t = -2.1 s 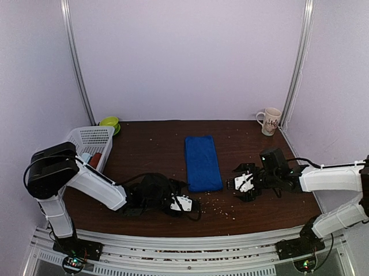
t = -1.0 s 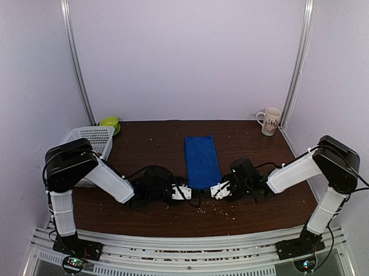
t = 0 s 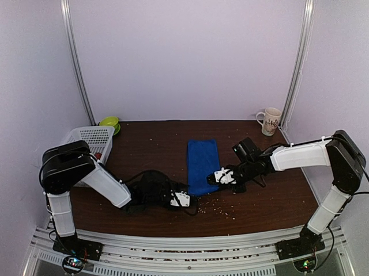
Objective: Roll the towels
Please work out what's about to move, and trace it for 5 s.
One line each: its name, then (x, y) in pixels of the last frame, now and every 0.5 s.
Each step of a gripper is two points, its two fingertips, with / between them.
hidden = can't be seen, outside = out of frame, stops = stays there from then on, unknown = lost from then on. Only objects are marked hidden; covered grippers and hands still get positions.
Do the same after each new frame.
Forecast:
robot's left gripper: (189, 186)/(188, 199) (194, 188)/(193, 199) (197, 190)/(196, 205) (195, 192)/(195, 196) (194, 201)/(194, 201) (192, 200)/(192, 202) (190, 198)/(190, 202) (191, 196)/(190, 204) (192, 192)/(191, 210) (198, 192)/(198, 210) (198, 196)/(199, 205)
robot's right gripper: (219, 189)/(219, 188) (221, 190)/(221, 189) (222, 189)/(222, 189) (223, 189)/(223, 189) (224, 193)/(224, 192) (224, 197)/(224, 197) (224, 194)/(223, 193) (226, 194)/(225, 194) (225, 191)/(225, 190) stops

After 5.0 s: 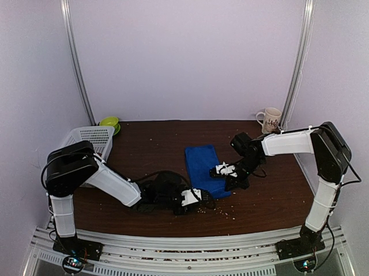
robot's left gripper: (198, 196)/(199, 205) (200, 202)/(200, 202) (199, 201)/(199, 201) (196, 197)/(196, 197) (196, 193)/(196, 193) (195, 193)/(195, 193) (195, 193)/(195, 193) (195, 192)/(195, 192) (190, 192)/(192, 193) (171, 171)/(182, 185) (183, 190)/(189, 215)
robot's right gripper: (226, 190)/(226, 189) (226, 188)/(226, 188) (226, 188)/(226, 188) (222, 186)/(222, 183) (224, 180)/(225, 170) (235, 194)/(233, 177) (224, 197)/(221, 182) (219, 190)/(219, 182) (220, 187)/(219, 186) (213, 186)/(212, 185) (219, 194)/(219, 193)

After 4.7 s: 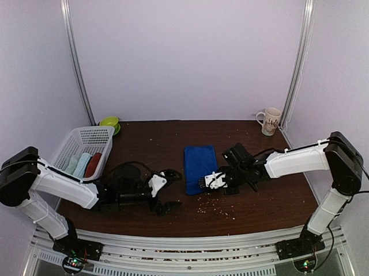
blue towel: (202, 170) (203, 173) (204, 175) (205, 176) (206, 177) (207, 178) (209, 181) stops
robot's left gripper: (172, 181)/(181, 203) (193, 196)/(198, 219) (201, 197)/(202, 215) (201, 194)/(201, 207) (200, 199)/(200, 205) (199, 201)/(199, 203) (199, 207)/(198, 208) (199, 204)/(199, 205) stops
robot's right gripper: (214, 187)/(214, 187) (220, 195)/(220, 194) (222, 195)/(222, 194) (222, 196)/(222, 195) (224, 197)/(223, 196) (223, 196)/(223, 196) (226, 203)/(226, 202) (226, 205)/(225, 204) (228, 202)/(227, 199) (231, 192)/(229, 182) (245, 198)/(241, 182)

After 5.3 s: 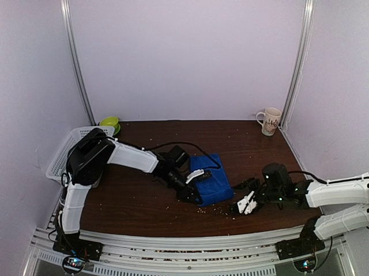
robot's left gripper: (201, 202)/(201, 203) (202, 201)/(202, 201) (201, 200)/(201, 201) (200, 200)/(200, 200) (187, 190)/(189, 199) (175, 180)/(178, 200) (186, 186)/(185, 205) (197, 182)/(197, 201) (198, 184)/(197, 198) (198, 194)/(198, 195) (199, 195)/(198, 196)
robot's right gripper: (236, 205)/(232, 188) (226, 203)/(223, 188) (224, 196)/(222, 186) (222, 193)/(222, 191) (220, 194)/(220, 191) (218, 196)/(217, 193) (218, 195)/(217, 193) (218, 196)/(218, 194) (218, 196)/(218, 194) (220, 198)/(218, 193) (234, 187)/(231, 171)

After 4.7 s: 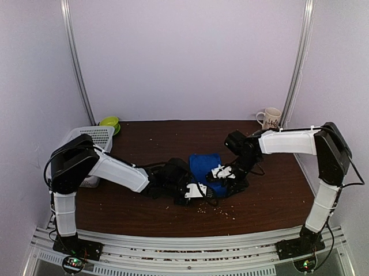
robot's left gripper: (199, 194)/(199, 196) (203, 195)/(202, 196) (203, 194)/(203, 195) (203, 194)/(202, 195) (200, 192)/(199, 198) (181, 176)/(182, 193) (186, 182)/(187, 200) (193, 182)/(194, 200) (195, 181)/(197, 195) (197, 183)/(197, 200) (201, 189)/(201, 193)
robot's right gripper: (226, 196)/(223, 186) (241, 194)/(238, 172) (227, 203)/(223, 184) (220, 191)/(219, 183) (218, 189)/(217, 187) (215, 189)/(214, 186) (213, 188)/(212, 186) (215, 189)/(214, 187) (217, 192)/(217, 190) (219, 193)/(219, 191) (220, 194)/(219, 192)

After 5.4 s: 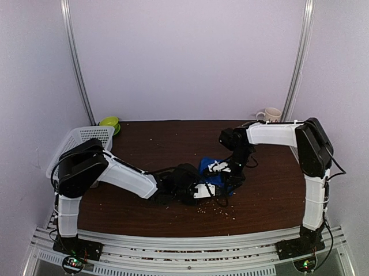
blue towel: (216, 177) (221, 178) (226, 179) stops
robot's left gripper: (204, 189)/(204, 190) (213, 191)/(213, 192) (218, 191)/(218, 193) (218, 191)/(219, 193) (218, 191)/(218, 193) (212, 187)/(213, 199) (191, 174)/(194, 193) (202, 185)/(203, 204) (214, 182)/(214, 199) (215, 180)/(214, 192) (212, 186)/(212, 191)
robot's right gripper: (227, 193)/(224, 185) (248, 189)/(246, 173) (249, 194)/(248, 177) (238, 200)/(235, 184) (232, 193)/(231, 185) (230, 189)/(230, 187) (229, 184)/(229, 183) (228, 187)/(227, 186) (228, 188)/(227, 187) (227, 189)/(227, 188) (228, 192)/(227, 192)

